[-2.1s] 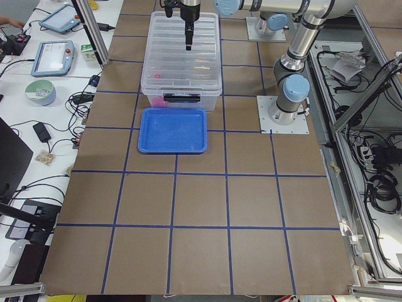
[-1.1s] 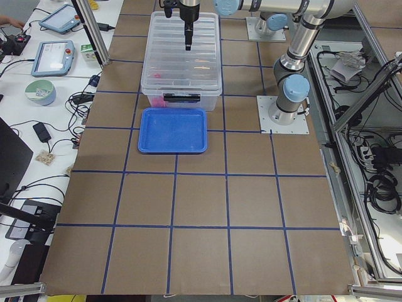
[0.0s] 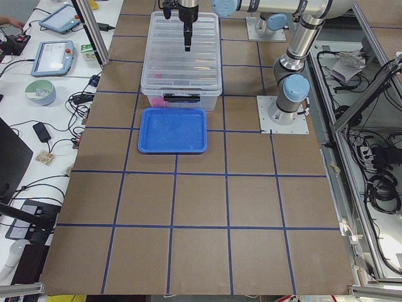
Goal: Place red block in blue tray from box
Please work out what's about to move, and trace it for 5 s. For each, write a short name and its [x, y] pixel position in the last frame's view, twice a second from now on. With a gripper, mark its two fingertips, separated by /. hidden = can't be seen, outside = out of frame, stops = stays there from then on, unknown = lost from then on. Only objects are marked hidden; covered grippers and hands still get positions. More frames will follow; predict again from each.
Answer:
clear ribbed plastic lid: [183, 51] [183, 43] [184, 34] [184, 28] [184, 26] stops
robot's left gripper: [188, 51]/[188, 38] [188, 50]/[188, 38] [188, 50]/[188, 38] [189, 51]/[189, 38] [188, 56]/[188, 43] [188, 66]/[188, 51] [191, 77]/[190, 63] [191, 84]/[190, 71] [194, 92]/[192, 79] [194, 96]/[191, 84] [194, 99]/[191, 88]
robot's right gripper: [186, 18]/[187, 10] [186, 15]/[188, 6] [186, 8]/outside [186, 3]/outside outside outside outside outside stops

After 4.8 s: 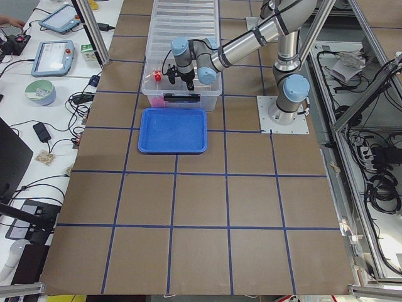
red block: hidden hidden hidden hidden [177, 80] [172, 105] [171, 120] [171, 133] stops
robot's left gripper: [193, 98]/[190, 86] [195, 100]/[192, 90] [192, 97]/[191, 93] [184, 82]/[183, 77] [178, 81]/[178, 76] [171, 116]/[172, 110] [171, 134]/[172, 128] [171, 138]/[172, 126] [167, 107]/[170, 92] [170, 61]/[172, 49] [176, 47]/[178, 36]
robot's right gripper: outside outside outside outside outside outside outside outside outside outside [190, 2]/outside

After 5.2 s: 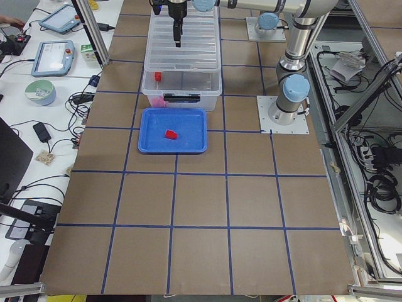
clear ribbed plastic lid: [183, 34] [183, 40] [183, 45] [183, 51] stops
robot's left gripper: [180, 48]/[181, 36] [183, 48]/[183, 36] [184, 49]/[184, 36] [185, 49]/[184, 36] [185, 48]/[184, 36] [185, 48]/[184, 36] [185, 49]/[184, 36] [185, 48]/[185, 36] [186, 48]/[186, 36] stops
robot's right gripper: [190, 7]/outside [188, 14]/[190, 6] [184, 5]/outside outside stops

